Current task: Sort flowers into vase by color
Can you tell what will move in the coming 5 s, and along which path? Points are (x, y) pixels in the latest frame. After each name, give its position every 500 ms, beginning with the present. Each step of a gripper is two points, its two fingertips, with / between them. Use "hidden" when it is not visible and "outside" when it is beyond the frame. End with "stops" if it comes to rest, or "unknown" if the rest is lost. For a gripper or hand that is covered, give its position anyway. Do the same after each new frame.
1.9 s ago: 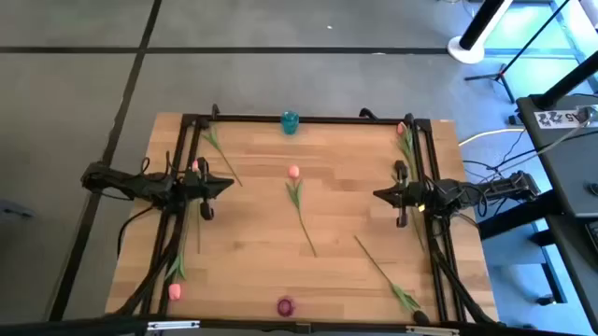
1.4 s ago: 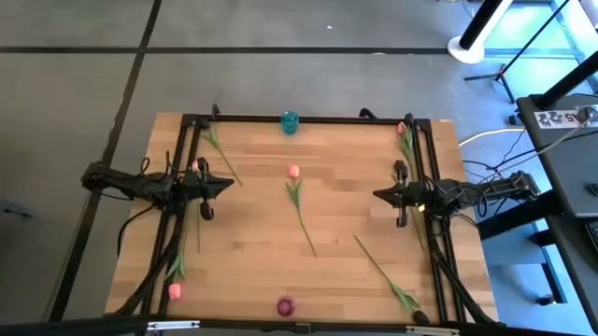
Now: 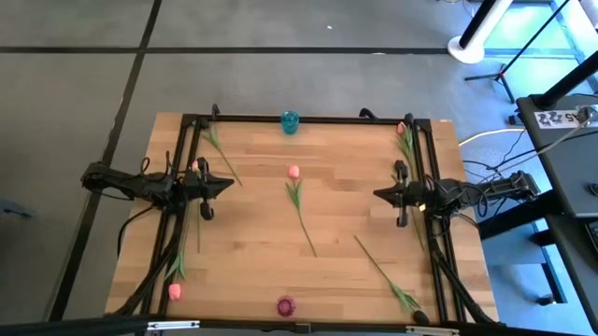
pink tulip: (299, 207) (299, 207) (299, 207) (299, 207) (299, 207) (299, 207) (299, 207) (299, 207) (305, 195) (282, 190) (291, 240)
robot's right gripper: (373, 193)/(373, 193) (376, 192)/(376, 192) (366, 196)/(366, 193) (359, 197)/(361, 187) (319, 197)/(325, 187) (298, 202)/(305, 192) (293, 195)/(300, 187) (288, 186)/(296, 178) (292, 183)/(294, 181) (265, 185)/(265, 185) (283, 242)/(283, 242)

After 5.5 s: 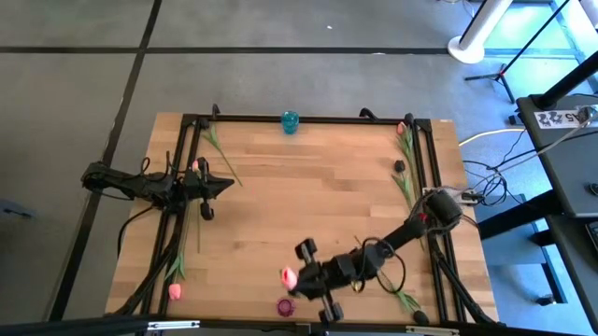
pink tulip: (300, 287) (289, 299) (278, 302) (268, 305) (268, 306) (267, 305) (261, 305) (255, 306) stops
robot's right gripper: (288, 286)/(288, 286) (281, 297)/(281, 297) (271, 299)/(271, 299) (261, 312)/(260, 309) (263, 323)/(263, 308) (272, 320)/(273, 300) (299, 312)/(299, 291) (321, 248)/(329, 233) (367, 185)/(378, 176) (391, 155)/(403, 150) (398, 135)/(405, 134)

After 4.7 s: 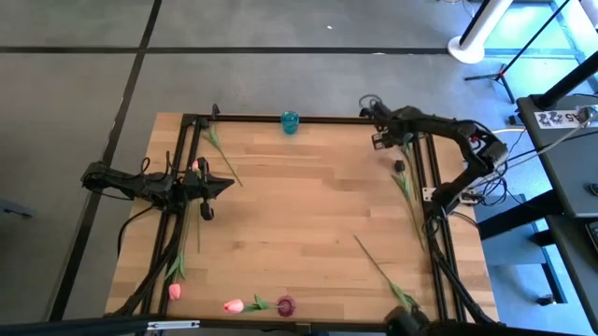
pink tulip: (407, 157) (407, 157) (407, 157) (407, 157) (407, 157) (397, 157) (367, 170) (333, 184) (329, 179) stops
black tulip: (408, 203) (408, 203) (408, 203) (408, 203) (408, 203) (407, 203) (395, 209) (380, 217) stops
black tulip: (410, 151) (410, 151) (410, 151) (410, 151) (410, 151) (407, 151) (395, 148) (383, 146) stops
robot's right gripper: (394, 141)/(405, 139) (401, 140)/(404, 140) (389, 141)/(389, 141) (397, 140)/(405, 140) (401, 145)/(409, 146) (394, 144)/(395, 144) (346, 165)/(347, 165) (325, 196)/(327, 191) (326, 195)/(324, 188) (325, 190)/(323, 184) (323, 188)/(322, 184)

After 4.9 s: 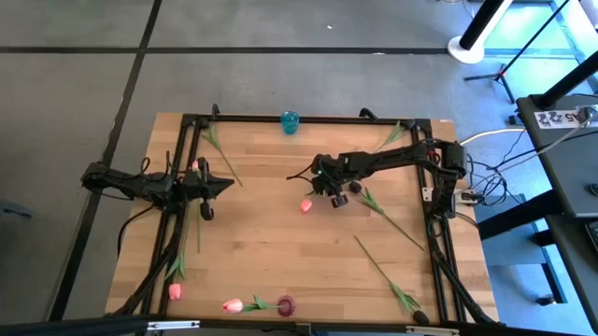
pink tulip: (329, 180) (318, 183) (308, 198) (325, 272) (319, 304) (298, 296) (289, 287) (287, 282) (289, 284) stops
robot's right gripper: (323, 189)/(321, 183) (317, 186)/(316, 185) (287, 197)/(287, 197) (313, 283)/(313, 283) (299, 312)/(299, 312) (289, 297)/(289, 297) (284, 290)/(284, 290) (283, 285)/(284, 277) (287, 301)/(287, 284) (293, 295)/(297, 279) (303, 289)/(310, 262)

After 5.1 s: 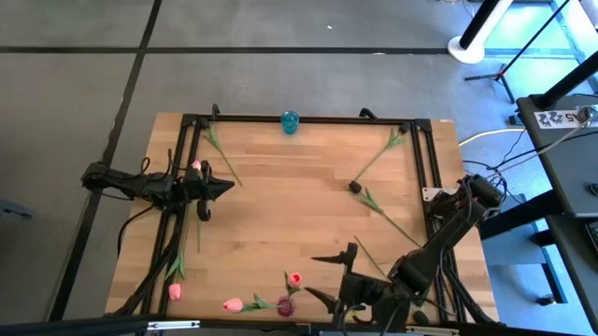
pink tulip: (197, 204) (197, 204) (197, 204) (197, 204) (198, 204) (200, 203) (201, 203) (225, 187) (250, 204) (263, 240) (261, 271)
robot's left gripper: (234, 184)/(234, 184) (234, 171)/(234, 171) (226, 158)/(226, 158) (195, 167)/(201, 168) (191, 177)/(198, 177) (197, 177)/(203, 177) (204, 175)/(204, 175) (233, 163)/(233, 163) (254, 187)/(254, 187) (262, 226)/(262, 227) (257, 263)/(257, 264)
robot's right gripper: (305, 287)/(312, 259) (326, 252)/(337, 227) (348, 217)/(364, 197) (358, 227)/(372, 206) (366, 246)/(377, 223) (365, 245)/(377, 221) (365, 244)/(377, 221) (364, 245)/(376, 222) (363, 248)/(375, 224) stops

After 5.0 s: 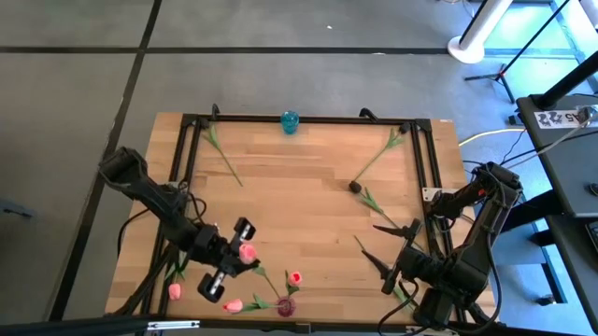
pink tulip: (252, 306) (252, 306) (253, 308) (254, 316) stops
pink tulip: (261, 271) (262, 278) (268, 285) (278, 288) (281, 288) (278, 287) stops
robot's left gripper: (257, 263)/(257, 264) (260, 272)/(260, 273) (268, 280)/(268, 281) (288, 280)/(285, 288) (292, 280)/(288, 292) (287, 273)/(282, 286) (278, 282)/(273, 294) (280, 272)/(276, 284) (280, 250)/(279, 261) (233, 237)/(235, 246) (182, 245)/(189, 251)

